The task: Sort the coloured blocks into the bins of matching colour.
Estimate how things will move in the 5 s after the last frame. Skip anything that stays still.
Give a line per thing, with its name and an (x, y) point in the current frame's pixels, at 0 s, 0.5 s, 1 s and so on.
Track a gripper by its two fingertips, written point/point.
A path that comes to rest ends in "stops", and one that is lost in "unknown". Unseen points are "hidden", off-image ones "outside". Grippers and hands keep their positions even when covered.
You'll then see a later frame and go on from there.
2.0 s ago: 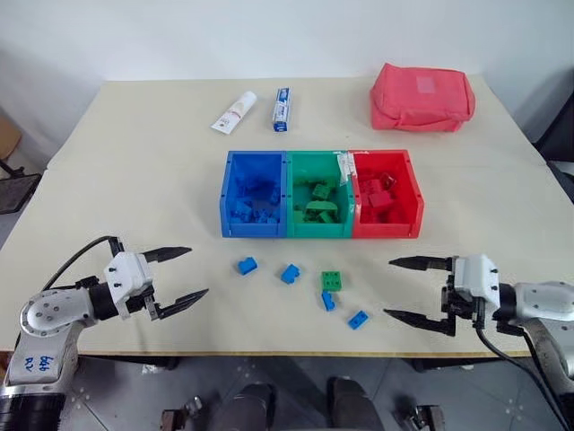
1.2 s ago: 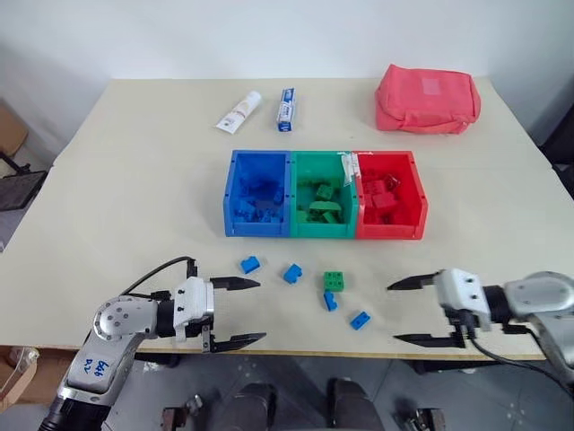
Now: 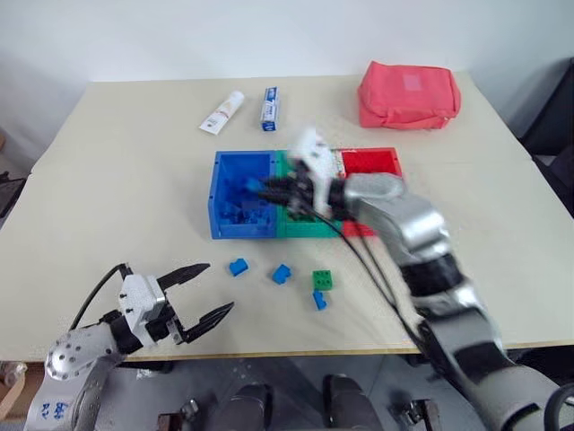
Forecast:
blue block: (253, 185) (255, 204) (249, 204) (252, 204) (253, 204) (252, 204) (258, 204) (249, 205) stops
green square block: (322, 280) (325, 281) (320, 279) (323, 280) (320, 273) (311, 222) (297, 188) (288, 188) stops
narrow blue block: (319, 300) (322, 302) (317, 299) (319, 300) (319, 300) (319, 300) (324, 302) (317, 300) (318, 301) (314, 302) (307, 303)
left gripper: (210, 265)/(234, 302) (212, 251)/(237, 290) (247, 254)/(259, 297) (244, 258)/(256, 301) (242, 260)/(257, 304) (232, 249)/(251, 289) (221, 242)/(243, 279) (248, 258)/(257, 303) (239, 269)/(249, 317) (237, 267)/(250, 311) (234, 261)/(251, 305)
right gripper: (261, 181)/(257, 193) (288, 165)/(268, 199) (380, 251)/(373, 292) (340, 257)/(337, 295) (327, 265)/(325, 284) (334, 221)/(328, 245) (361, 198)/(348, 236) (390, 258)/(385, 299) (320, 283)/(326, 327) (312, 279)/(316, 307) (309, 273)/(310, 296)

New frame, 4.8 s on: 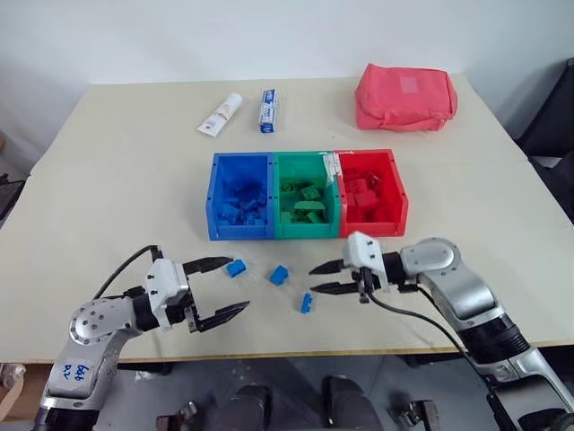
narrow blue block: (307, 303) (308, 303) (307, 301) (284, 249) (247, 190) (243, 199) (244, 201) (246, 201) (248, 200) hidden (242, 200)
blue block: (279, 275) (280, 275) (280, 275) (278, 275) (279, 275) (278, 275) (279, 273) (280, 270) (281, 268) (263, 204) (249, 197)
left gripper: (233, 259)/(250, 302) (236, 265)/(252, 310) (239, 265)/(253, 312) (223, 254)/(243, 295) (202, 256)/(229, 290) (184, 248)/(210, 280) (208, 251)/(230, 277) (244, 256)/(259, 276) (279, 260)/(289, 275) (256, 199)/(269, 211) (237, 184)/(261, 207)
right gripper: (309, 273)/(309, 288) (309, 274)/(311, 307) (305, 284)/(306, 312) (285, 239)/(281, 261) (251, 163)/(239, 185) (312, 203)/(304, 246) (342, 227)/(334, 274) (365, 247)/(356, 295) (387, 268)/(377, 315) (389, 220)/(366, 264) (384, 212)/(361, 256)

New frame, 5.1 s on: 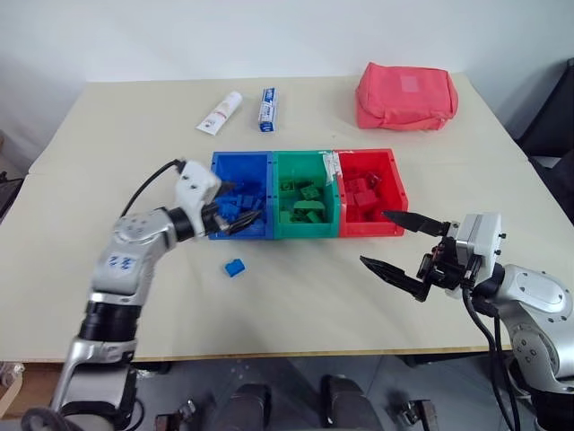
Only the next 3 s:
blue block: (234, 268) (237, 266) (237, 266) (238, 269) (238, 247) (238, 218) (238, 189)
left gripper: (235, 185)/(261, 212) (162, 234)/(184, 267) (213, 248)/(230, 283) (239, 259)/(248, 277) (228, 248)/(238, 267) (209, 231)/(226, 256) (191, 214)/(213, 246)
right gripper: (382, 213)/(360, 257) (354, 239)/(348, 289) (355, 254)/(352, 303) (359, 263)/(354, 311) (365, 253)/(356, 299) (372, 237)/(358, 282) (378, 222)/(361, 265)

